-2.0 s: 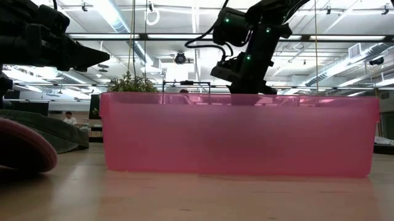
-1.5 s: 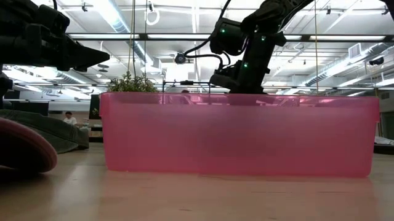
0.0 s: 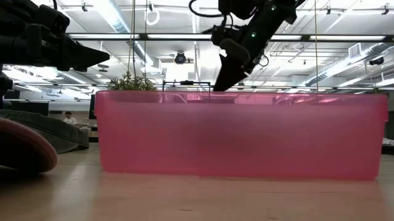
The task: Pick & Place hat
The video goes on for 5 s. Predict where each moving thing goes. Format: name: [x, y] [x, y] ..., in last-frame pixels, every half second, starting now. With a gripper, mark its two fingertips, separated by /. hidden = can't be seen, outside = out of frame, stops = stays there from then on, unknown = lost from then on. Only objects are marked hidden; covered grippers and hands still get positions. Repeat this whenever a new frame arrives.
translucent pink plastic bin: [241, 135] [241, 135] [241, 135] [241, 135] [241, 135] [242, 134] [242, 134] [243, 134] [244, 134] [246, 133] [249, 132]
black hat: [237, 135] [237, 135] [234, 130] [225, 118] [228, 129] [231, 138] [232, 137] [234, 136] [236, 137] [239, 138] [244, 140]
robot's right gripper: [215, 90]/[219, 91] [206, 104]/[209, 98] [204, 103]/[204, 103] [205, 82]/[205, 82] [213, 106]/[213, 106] [214, 133]/[214, 133] [210, 123]/[211, 123] [211, 88]/[216, 90] [229, 119]/[232, 120] [234, 123]/[235, 123] [233, 116]/[233, 116]

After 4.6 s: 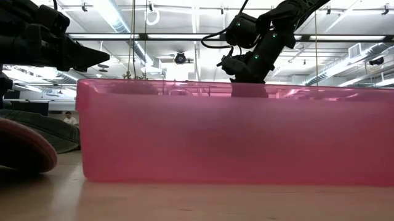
robot's right gripper: [235, 123]/[235, 123] [234, 110]/[234, 111] [232, 85]/[232, 85] [234, 49]/[235, 49] [284, 78]/[284, 78] [291, 112]/[292, 112] [286, 116]/[292, 115] [290, 128]/[303, 127] [285, 132]/[295, 132] [288, 129]/[288, 129] [266, 71]/[266, 71]

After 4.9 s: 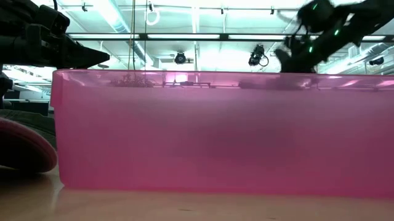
faded red baseball cap: [265, 101] [255, 47] [257, 25] [264, 19] [267, 14] [273, 39] [271, 77] [262, 123] [261, 139] [259, 139] [258, 140]
robot's right gripper: [271, 84]/[271, 84] [262, 38]/[262, 38] [266, 6]/[266, 7] [267, 2]/[267, 2] outside [247, 11]/[247, 11] [232, 74]/[232, 74] [223, 106]/[224, 106] [222, 113]/[228, 116] [216, 98]/[237, 117] [206, 50]/[221, 71]

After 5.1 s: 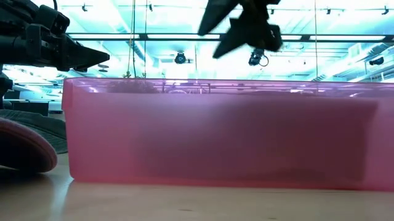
robot's right gripper: [203, 36]/[216, 57] outside outside [243, 37]/[241, 37] outside/[273, 6] outside outside outside [311, 31]/[310, 37] [304, 67]/[306, 68] [304, 60]/[307, 62]

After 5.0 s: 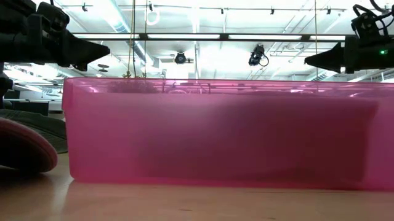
faded red baseball cap: [17, 145] [17, 145] [17, 145] [17, 145] [17, 145] [17, 145] [17, 145] [17, 145] [17, 145] [17, 145] [9, 146]
robot's left gripper: [109, 51]/[107, 49] [101, 12]/[99, 9] outside outside outside outside outside outside outside outside outside

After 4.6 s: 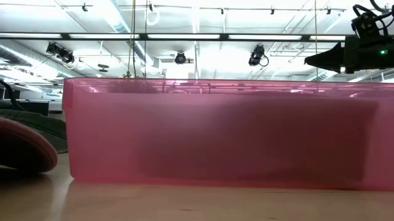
faded red baseball cap: [257, 140] [257, 140] [257, 140] [257, 140] [257, 140] [257, 140] [257, 140] [260, 149] [257, 152] [252, 149] [252, 149]
faded red baseball cap: [17, 145] [7, 146] [52, 15] [119, 37] [186, 58] [228, 75] [230, 87] [238, 111] [239, 114] [234, 103] [234, 103]
robot's left gripper: outside outside outside outside outside outside [203, 10]/outside [228, 121]/[242, 119] [227, 110]/[241, 104] [165, 23]/[170, 15] [119, 13]/[120, 8]

